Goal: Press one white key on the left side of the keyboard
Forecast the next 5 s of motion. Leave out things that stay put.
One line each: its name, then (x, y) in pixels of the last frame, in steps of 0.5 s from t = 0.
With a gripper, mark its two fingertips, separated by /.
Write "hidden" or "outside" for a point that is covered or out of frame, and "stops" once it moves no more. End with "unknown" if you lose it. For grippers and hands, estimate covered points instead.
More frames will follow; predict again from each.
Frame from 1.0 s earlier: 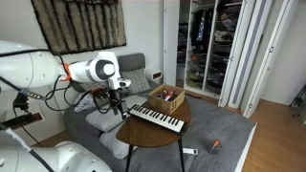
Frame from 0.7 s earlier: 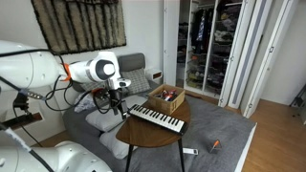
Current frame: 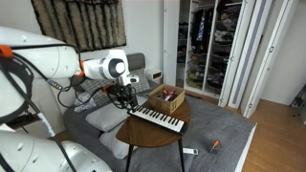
gripper: (134, 112)/(125, 108) (138, 112)/(131, 110) (136, 112)/(135, 112) (138, 113)/(138, 113) (139, 113)/(139, 113) (139, 114)/(139, 114) (138, 114)/(138, 114) (138, 114)/(138, 114) (139, 111)/(138, 111) (140, 105)/(137, 104) (140, 101)/(132, 100)

